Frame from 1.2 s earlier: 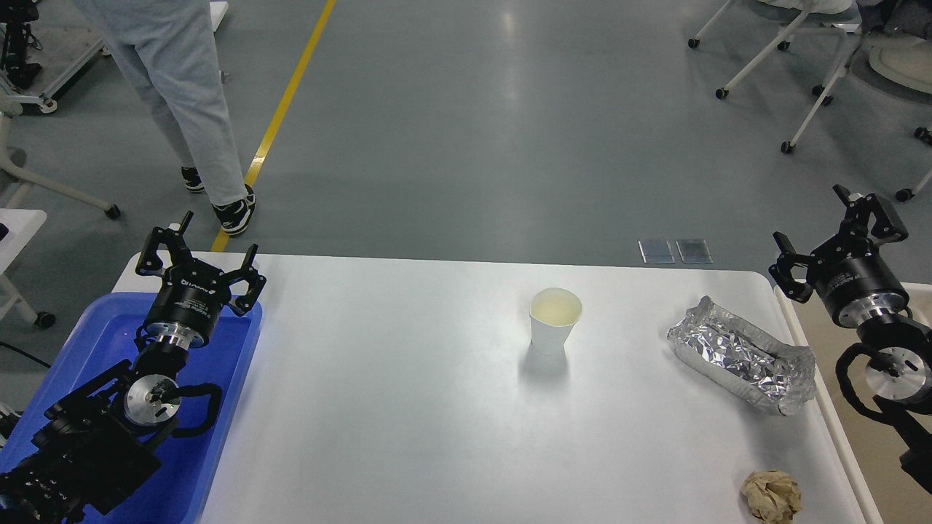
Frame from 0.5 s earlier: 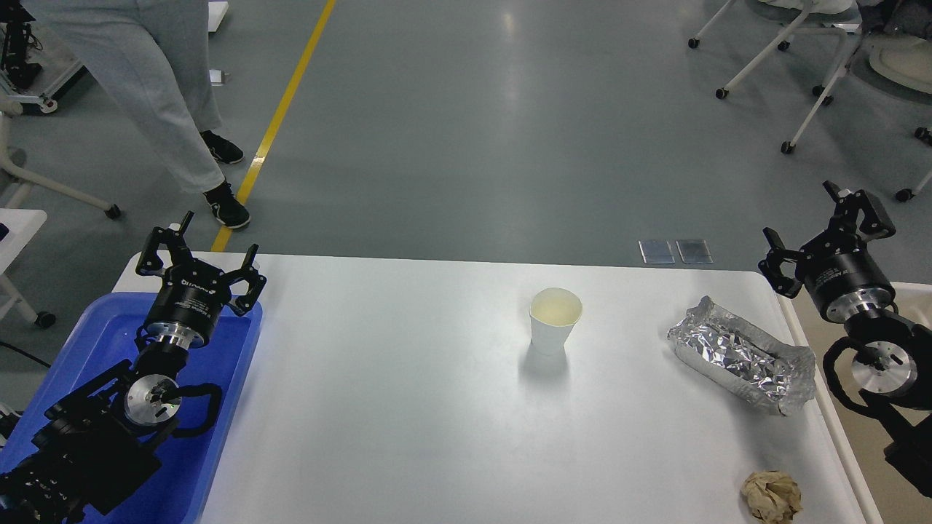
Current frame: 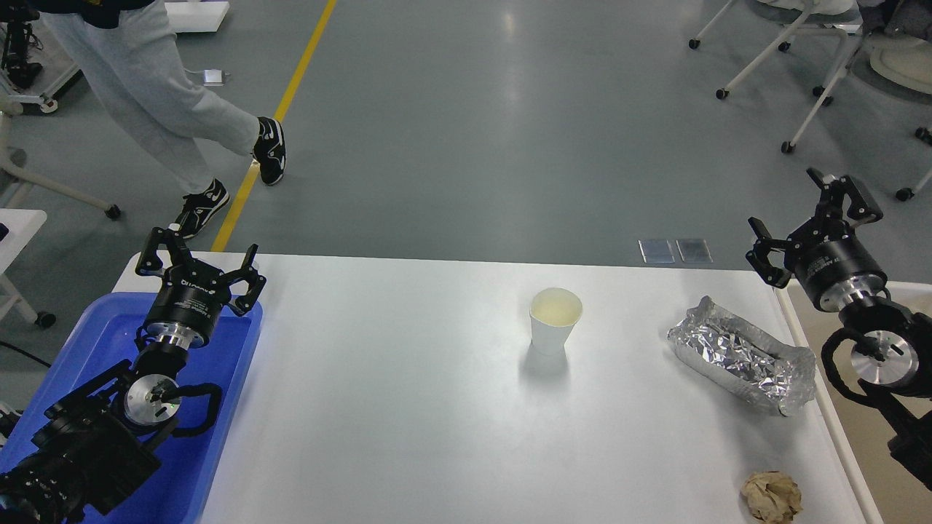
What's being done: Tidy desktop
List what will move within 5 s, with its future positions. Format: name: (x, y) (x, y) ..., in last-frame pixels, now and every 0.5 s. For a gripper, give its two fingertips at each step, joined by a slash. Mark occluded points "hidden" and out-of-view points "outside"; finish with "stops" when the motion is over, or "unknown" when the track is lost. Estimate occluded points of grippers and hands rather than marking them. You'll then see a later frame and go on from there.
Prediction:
white paper cup: (553, 320) (553, 320) (553, 320) (553, 320) (553, 320) (553, 320) (553, 320) (552, 321) (554, 299) (574, 243) (614, 180)
robot's right gripper: (819, 170)/(764, 213) (767, 149)/(745, 207) (643, 202)/(676, 235) (578, 265)/(626, 268) (546, 279)/(594, 269) (538, 292)/(585, 281) (550, 297)/(578, 290) (561, 295)/(561, 295) (552, 287)/(552, 287) (581, 220)/(581, 220) (615, 149)/(615, 149)

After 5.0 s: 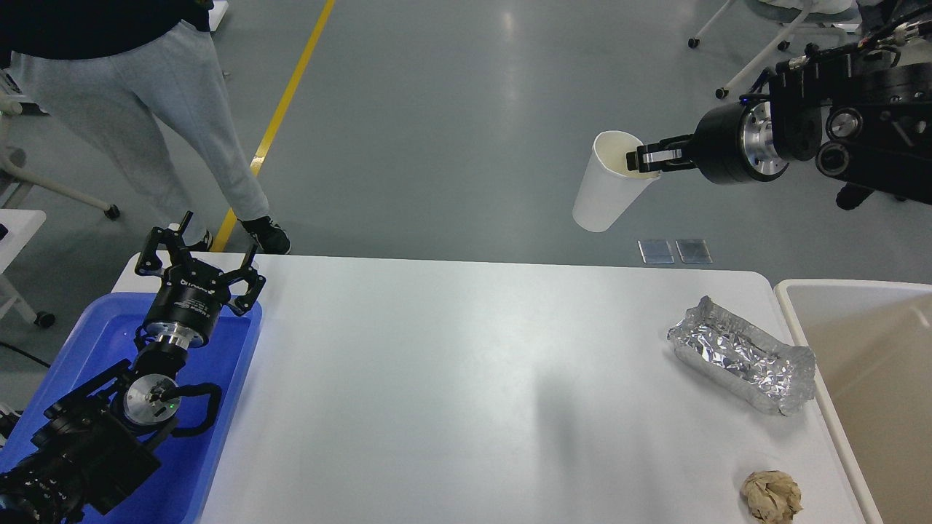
white paper cup: (612, 180) (721, 173) (883, 219) (926, 281) hidden hidden hidden hidden hidden hidden hidden
robot's right gripper: (614, 150)/(614, 150) (717, 141)/(717, 141) (906, 194)/(906, 194) outside outside outside outside outside outside outside (887, 242)/(824, 281)

